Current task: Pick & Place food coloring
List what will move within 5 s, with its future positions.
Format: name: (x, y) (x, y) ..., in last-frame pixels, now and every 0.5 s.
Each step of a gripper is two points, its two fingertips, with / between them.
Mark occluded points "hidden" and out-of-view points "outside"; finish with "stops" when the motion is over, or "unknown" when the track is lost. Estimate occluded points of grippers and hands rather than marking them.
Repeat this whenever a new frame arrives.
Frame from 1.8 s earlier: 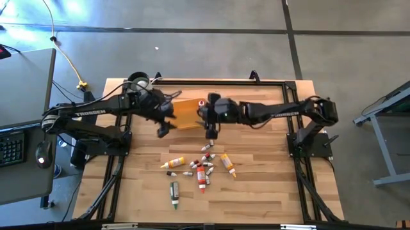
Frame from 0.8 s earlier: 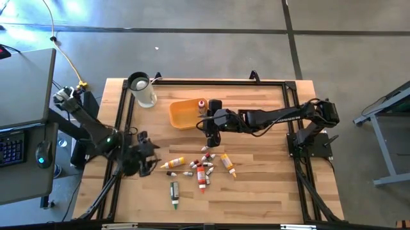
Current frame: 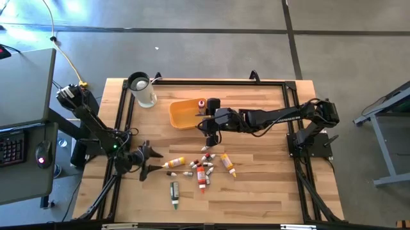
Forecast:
yellow food coloring bottle: (174, 163) (174, 163) (174, 163) (174, 163) (174, 163) (174, 163) (175, 162) (176, 161) (176, 159) (178, 150) (180, 141)
robot's left gripper: (163, 158)/(163, 168) (163, 161)/(162, 170) (163, 163)/(162, 172) (164, 157)/(164, 166) (165, 158)/(166, 168) (168, 159)/(169, 169) (169, 160)/(170, 165) (170, 159)/(171, 166) (170, 159)/(171, 165) (173, 160)/(174, 164) (171, 141)/(172, 146)
robot's right gripper: (196, 125)/(196, 116) (196, 125)/(196, 116) (196, 125)/(196, 116) (197, 126)/(197, 117) (197, 126)/(198, 117) (197, 126)/(198, 117) (197, 126)/(198, 117) (197, 127)/(198, 117) (197, 127)/(198, 117) (197, 126)/(198, 117) (200, 133)/(200, 124)

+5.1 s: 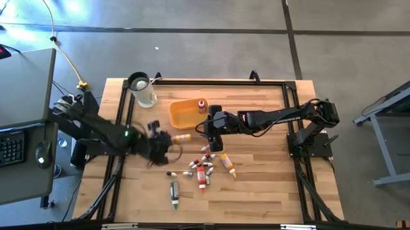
yellow food coloring bottle: (180, 139) (184, 128) (188, 118) (191, 108) (190, 104) (191, 105) (193, 105) (191, 106) (190, 110) (189, 111) (198, 108)
robot's left gripper: (172, 136)/(173, 141) (174, 113)/(175, 117) (179, 107)/(179, 111) (182, 105)/(182, 109) (179, 104)/(180, 108) (182, 104)/(183, 109) (184, 103)/(186, 108) (180, 109)/(181, 115) (179, 110)/(180, 115) (177, 111)/(178, 114) (185, 109)/(185, 113)
robot's right gripper: (201, 133)/(201, 124) (208, 125)/(209, 116) (210, 126)/(211, 117) (232, 116)/(235, 108) (254, 104)/(261, 97) (244, 106)/(250, 98) (240, 110)/(244, 101) (240, 110)/(244, 102) (239, 112)/(243, 103) (238, 114)/(242, 105) (229, 120)/(231, 111)

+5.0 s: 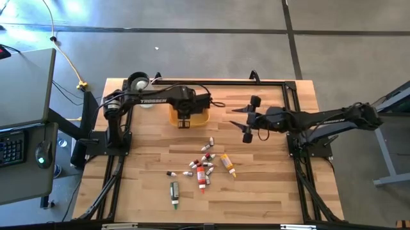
yellow food coloring bottle: (198, 108) (208, 110) (214, 110) (216, 109) (217, 107) (217, 105) (217, 103) (210, 107) (207, 108) (203, 110) (201, 112)
robot's left gripper: (185, 109)/(185, 113) (201, 105)/(200, 109) (205, 104)/(205, 109) (206, 104)/(206, 109) (206, 100)/(205, 107) (201, 96)/(200, 105) (187, 95)/(191, 105) (195, 111)/(197, 120) (190, 114)/(192, 123) (192, 118)/(194, 126) (193, 106)/(195, 116)
robot's right gripper: (229, 120)/(231, 111) (225, 116)/(227, 107) (220, 116)/(221, 107) (220, 115)/(221, 107) (220, 114)/(221, 107) (221, 110)/(223, 104) (220, 108)/(222, 102) (216, 112)/(217, 105) (212, 113)/(213, 106) (211, 115)/(211, 108) (214, 113)/(215, 105)

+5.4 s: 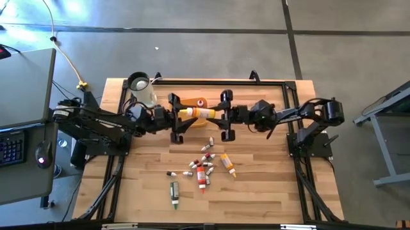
yellow food coloring bottle: (200, 113) (201, 114) (200, 115) (192, 111) (184, 106) (190, 105) stops
robot's left gripper: (197, 107)/(198, 118) (195, 108)/(195, 117) (195, 109)/(196, 114) (194, 102)/(196, 106) (186, 101)/(189, 104) (192, 101)/(195, 104) (192, 99)/(196, 102) (191, 96)/(195, 100) (194, 95)/(197, 99) (194, 114)/(195, 119) (197, 121)/(197, 130)
robot's right gripper: (208, 117)/(208, 109) (208, 118)/(208, 110) (204, 121)/(204, 112) (204, 114)/(207, 105) (209, 113)/(214, 105) (209, 113)/(214, 105) (208, 114)/(213, 105) (207, 118)/(211, 109) (208, 122)/(211, 113) (211, 134)/(214, 124) (218, 151)/(221, 141)

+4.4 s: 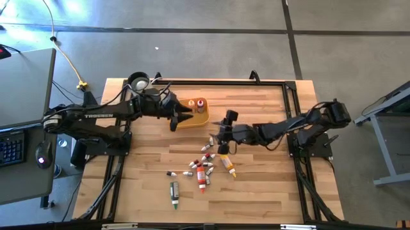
yellow food coloring bottle: (228, 164) (228, 164) (228, 164) (228, 164) (228, 164) (228, 164) (228, 164) (228, 162) (230, 160) (224, 151) (215, 144)
robot's left gripper: (193, 111)/(194, 117) (197, 121)/(197, 129) (196, 125)/(197, 132) (198, 133)/(198, 140) (199, 128)/(199, 136) (199, 126)/(199, 134) (199, 127)/(199, 134) (199, 127)/(199, 134) (199, 126)/(199, 134) (203, 133)/(201, 141) (211, 139)/(209, 145)
robot's right gripper: (210, 133)/(212, 124) (217, 148)/(220, 138) (224, 170)/(225, 161) (230, 177)/(232, 168) (237, 177)/(239, 170) (233, 172)/(236, 164) (232, 175)/(236, 167) (230, 171)/(234, 164) (233, 171)/(235, 167) (226, 159)/(228, 155) (215, 151)/(217, 149)

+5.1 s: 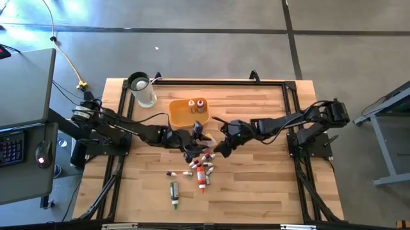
yellow food coloring bottle: (213, 143) (211, 138) (208, 133) (207, 131) (207, 130) (206, 132) (206, 132) (206, 131) (204, 130) (199, 128) (198, 115)
robot's left gripper: (211, 139)/(209, 145) (211, 135)/(208, 141) (210, 132)/(207, 136) (208, 128)/(206, 133) (208, 128)/(205, 132) (208, 126)/(204, 131) (209, 131)/(206, 136) (209, 132)/(206, 136) (208, 132)/(206, 136) (199, 127)/(198, 131) (194, 116)/(198, 123)
robot's right gripper: (214, 151)/(216, 148) (208, 141)/(210, 139) (207, 141)/(209, 140) (207, 140)/(208, 139) (207, 141)/(208, 139) (207, 142)/(208, 141) (206, 140)/(208, 138) (206, 140)/(208, 138) (206, 140)/(208, 137) (208, 144)/(209, 141) (211, 153)/(212, 149)

